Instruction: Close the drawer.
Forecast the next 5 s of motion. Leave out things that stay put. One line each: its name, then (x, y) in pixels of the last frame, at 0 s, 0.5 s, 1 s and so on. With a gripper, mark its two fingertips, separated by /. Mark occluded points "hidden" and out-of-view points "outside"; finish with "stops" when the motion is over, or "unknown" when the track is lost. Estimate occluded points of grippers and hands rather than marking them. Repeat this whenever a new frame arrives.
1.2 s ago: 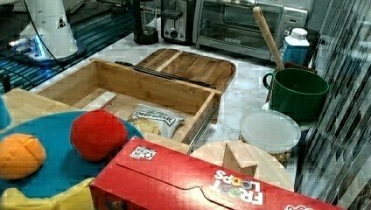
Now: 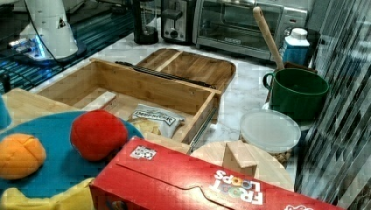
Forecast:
wooden drawer with black handle: (129, 106) (129, 106) (129, 106) (129, 106) (129, 106) (129, 106) (129, 106) (115, 117) (100, 132) (80, 151) (77, 155)
small chip bag: (154, 123) (154, 123) (154, 123) (154, 123) (154, 123) (154, 123) (154, 123) (141, 136) (133, 143) hidden hidden
slim white and red box: (96, 106) (96, 106) (96, 106) (96, 106) (96, 106) (96, 106) (96, 106) (82, 117) (73, 123) hidden hidden
black robot gripper: outside outside outside (195, 51)/(197, 52) (186, 58)/(188, 58) (175, 66)/(177, 67) (163, 74)/(166, 75) (150, 82)/(154, 83) (139, 96)/(142, 96) (128, 117)/(132, 119) (126, 122)/(130, 123)

